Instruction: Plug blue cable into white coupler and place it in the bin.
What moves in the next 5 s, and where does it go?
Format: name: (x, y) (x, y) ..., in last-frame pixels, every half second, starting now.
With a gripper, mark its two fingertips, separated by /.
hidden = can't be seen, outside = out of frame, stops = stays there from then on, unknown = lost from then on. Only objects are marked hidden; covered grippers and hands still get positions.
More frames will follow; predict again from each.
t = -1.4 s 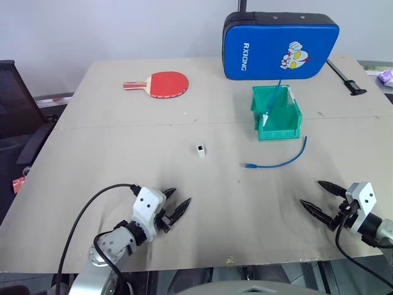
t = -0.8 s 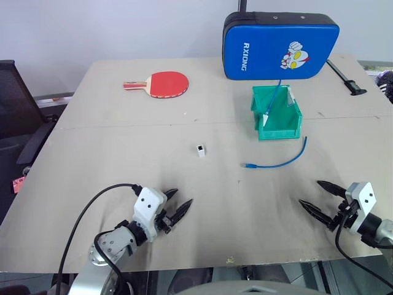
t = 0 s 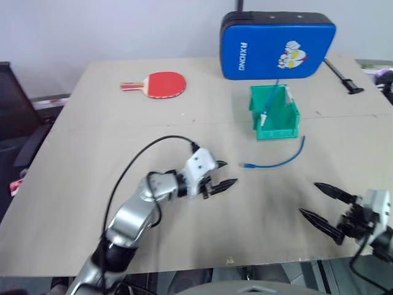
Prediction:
blue network cable: (282, 162) (281, 162) (280, 161) (290, 163) (297, 159) (300, 156) (302, 160) (303, 159) (315, 147) (318, 142) (317, 142)
left gripper: (227, 163)/(238, 179) (235, 165)/(242, 176) (244, 167)/(247, 172) (258, 170)/(260, 175) (263, 171)/(265, 176) (265, 171)/(267, 176) (267, 175)/(269, 180) (268, 172)/(271, 180) (217, 165)/(233, 179) (191, 154)/(213, 167) (190, 146)/(214, 155)
right gripper: (299, 209)/(314, 183) (306, 214)/(322, 188) (314, 219)/(331, 193) (291, 217)/(307, 193) (266, 193)/(277, 175) (256, 175)/(261, 163) (262, 168)/(264, 163) (263, 167)/(265, 162) (269, 155)/(271, 150) (269, 150)/(272, 145) (269, 151)/(272, 146)

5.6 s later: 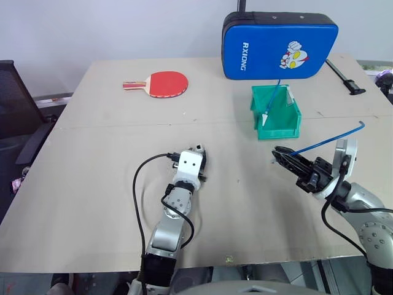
blue network cable: (320, 143) (320, 141) (295, 130) (278, 123) (275, 122) (270, 122) (261, 124) (254, 118) (253, 112) (249, 105) (268, 92)
white coupler: (200, 149) (196, 149) (220, 157) (235, 160) (235, 161) (235, 161) (234, 162) (234, 160) (232, 157) (231, 155) (245, 142)
left gripper: (193, 147)/(204, 149) (193, 149)/(200, 150) (219, 154)/(226, 157) (235, 155)/(242, 159) (234, 155)/(241, 160) (233, 155)/(240, 161) (232, 158)/(238, 163) (231, 156)/(237, 162) (230, 152)/(236, 158) (229, 151)/(237, 158) (223, 149)/(243, 166)
right gripper: (272, 152)/(275, 147) (271, 150)/(274, 145) (248, 147)/(251, 142) (233, 144)/(237, 139) (233, 145)/(237, 141) (231, 146)/(236, 142) (228, 150)/(233, 146) (231, 152)/(233, 146) (230, 149)/(234, 144) (228, 147)/(233, 143) (239, 133)/(245, 129)

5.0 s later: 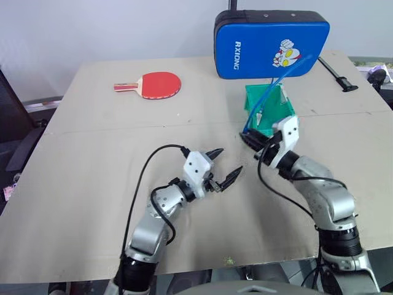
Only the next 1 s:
blue network cable: (268, 92) (281, 63) (278, 69)
white coupler: (245, 142) (268, 110) (271, 118)
left gripper: (223, 149)/(243, 166) (187, 126)/(211, 138) (187, 127)/(212, 137)
right gripper: (239, 133)/(245, 129) (265, 103)/(269, 100) (262, 100)/(279, 94)

